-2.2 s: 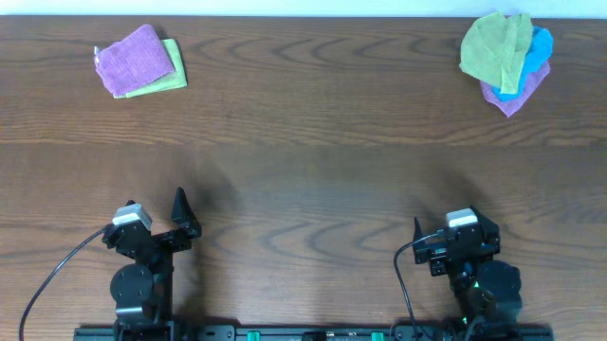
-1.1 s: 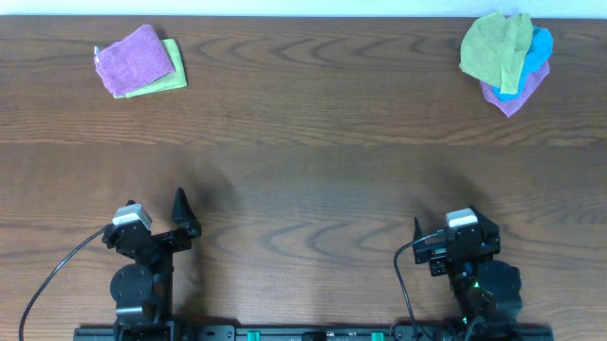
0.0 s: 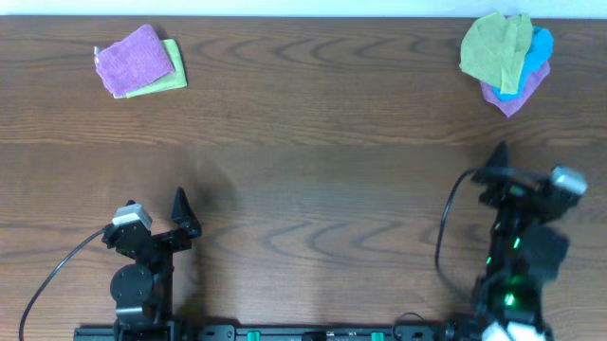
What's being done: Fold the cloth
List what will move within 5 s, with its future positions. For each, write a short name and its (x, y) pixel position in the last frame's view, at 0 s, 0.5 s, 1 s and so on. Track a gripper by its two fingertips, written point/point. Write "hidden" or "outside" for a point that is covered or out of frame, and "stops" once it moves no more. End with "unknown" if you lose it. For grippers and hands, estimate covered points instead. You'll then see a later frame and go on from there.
green cloth with white tag: (496, 49) (496, 49) (496, 49) (496, 49) (492, 45) (487, 41) (482, 36) (376, 78) (291, 116) (301, 144) (305, 159)
robot's right gripper: (503, 139)/(553, 162) (505, 79)/(546, 101) (497, 82)/(538, 90) (505, 84)/(529, 86) (506, 90)/(514, 91) (507, 73)/(507, 73) (481, 51)/(481, 51) (365, 46)/(365, 46) (307, 79)/(307, 79) (319, 160)/(319, 160) (280, 186)/(306, 146)

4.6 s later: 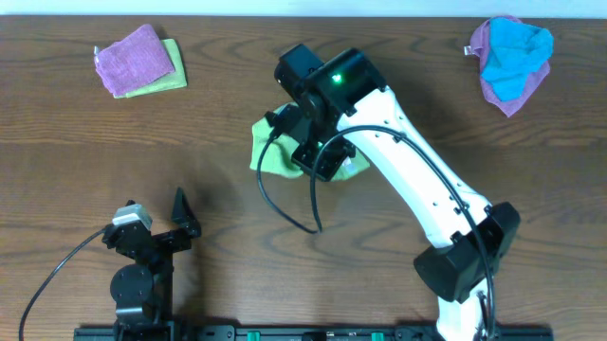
green cloth with white tag: (304, 150) (305, 162) (305, 166) (305, 166) (305, 166) (305, 166) (305, 166) (306, 166) (331, 177) (347, 190) (350, 192)
robot's right gripper: (310, 182)/(318, 171) (279, 170)/(306, 131) (335, 149)/(335, 149) (341, 145)/(341, 145) (359, 193)/(359, 193) (351, 188)/(351, 188) (353, 172)/(353, 172) (353, 172)/(353, 172) (397, 190)/(397, 190) (419, 220)/(419, 220) (411, 219)/(411, 219)

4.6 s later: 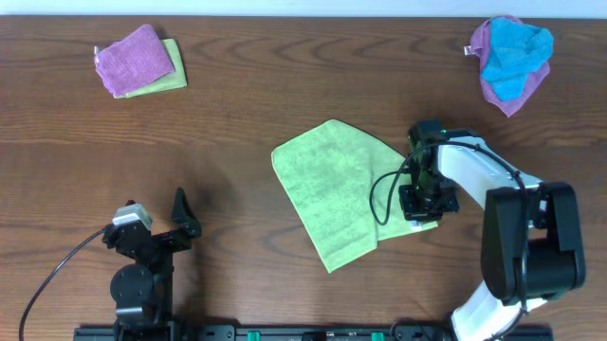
robot's left gripper: (134, 198)/(180, 189) (134, 198)/(180, 189) (134, 198)/(180, 189) (155, 193)/(198, 191) (209, 201)/(238, 214) (214, 202)/(239, 211) (246, 180)/(268, 180) (254, 152)/(282, 154) (256, 149)/(285, 155) (261, 155)/(286, 159) (268, 154)/(289, 158)
robot's right gripper: (419, 224)/(419, 224) (409, 210)/(409, 210) (407, 174)/(407, 174) (371, 176)/(407, 166) (344, 170)/(376, 158) (348, 150)/(377, 139) (358, 141)/(387, 131) (360, 141)/(391, 130) (360, 134)/(392, 123) stops

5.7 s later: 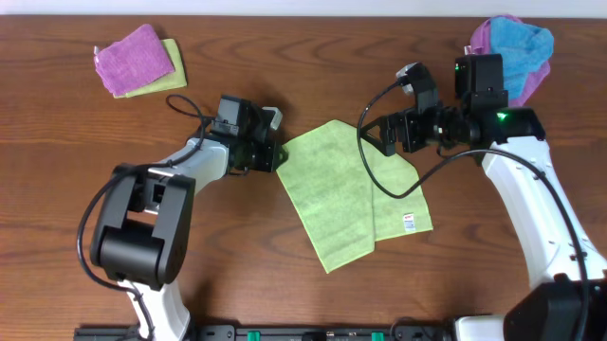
green cloth with white tag: (350, 192) (329, 183) (321, 179) (321, 179) (321, 179) (321, 179) (321, 179) (321, 179) (321, 179) (312, 186) (305, 191)
robot's left gripper: (285, 158)/(288, 158) (255, 136)/(256, 136) (230, 143)/(265, 150) (242, 168)/(274, 162) (267, 189)/(296, 193) (266, 247)/(295, 247) (281, 248)/(303, 247) (298, 245)/(299, 245) (291, 245)/(292, 245) (275, 253)/(275, 253) (246, 253)/(247, 253)
robot's right gripper: (361, 132)/(394, 119) (363, 133)/(395, 122) (375, 144)/(407, 136) (414, 159)/(414, 159) (444, 157)/(470, 153) (415, 188)/(444, 187) (413, 186)/(437, 186) (414, 184)/(434, 184) (413, 184)/(430, 184) (413, 184)/(431, 184) (412, 187)/(426, 187)

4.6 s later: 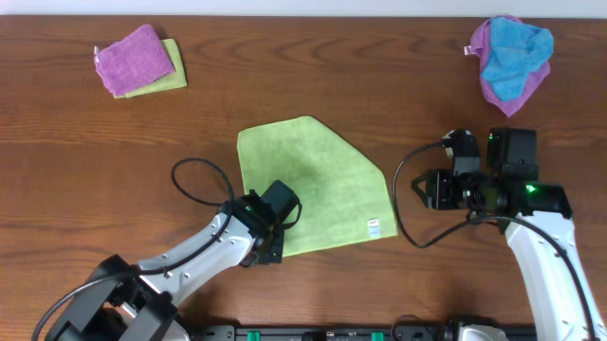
green cloth with white tag: (309, 189) (303, 191) (298, 194) (298, 194) (297, 193) (296, 189) (296, 189) (296, 189) (296, 189) (294, 188) (290, 187)
robot's left gripper: (266, 257)/(267, 257) (242, 251)/(243, 251) stops
robot's right gripper: (413, 183)/(431, 183) (408, 186)/(420, 187) (373, 196)/(391, 197) (362, 200)/(378, 205) (342, 197)/(357, 201) (330, 165)/(345, 166) (323, 134)/(334, 135) (363, 154)/(373, 165) (351, 168)/(366, 177) (330, 154)/(339, 161) (298, 137)/(309, 143)

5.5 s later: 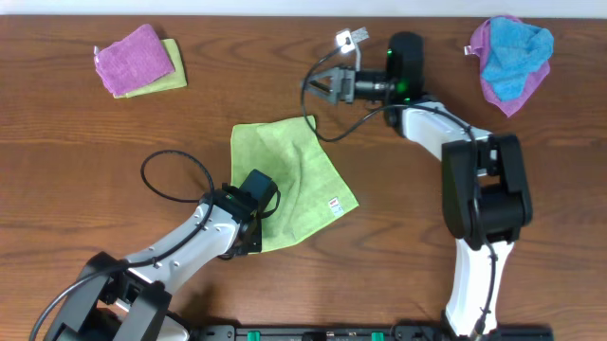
green cloth with white tag: (287, 184) (286, 184) (286, 184) (286, 184) (286, 184) (286, 184) (290, 184) (296, 186) (301, 188) stops
robot's left gripper: (241, 246)/(242, 246) (235, 242)/(236, 242) (234, 242)/(235, 242) (236, 240)/(237, 240) (237, 240)/(238, 240) (238, 239)/(238, 238) (239, 237)/(240, 237) (243, 229)/(244, 229) (243, 231)/(243, 231) (244, 228)/(245, 228) (225, 209)/(226, 209)
robot's right gripper: (303, 82)/(309, 79) (327, 65)/(328, 66) (355, 94)/(355, 94) (344, 128)/(344, 128) (342, 182)/(342, 182) (345, 198)/(345, 198) (346, 210)/(346, 210) (363, 238)/(363, 238) (365, 243)/(367, 242) (351, 218)/(370, 215) (364, 188)/(387, 184)

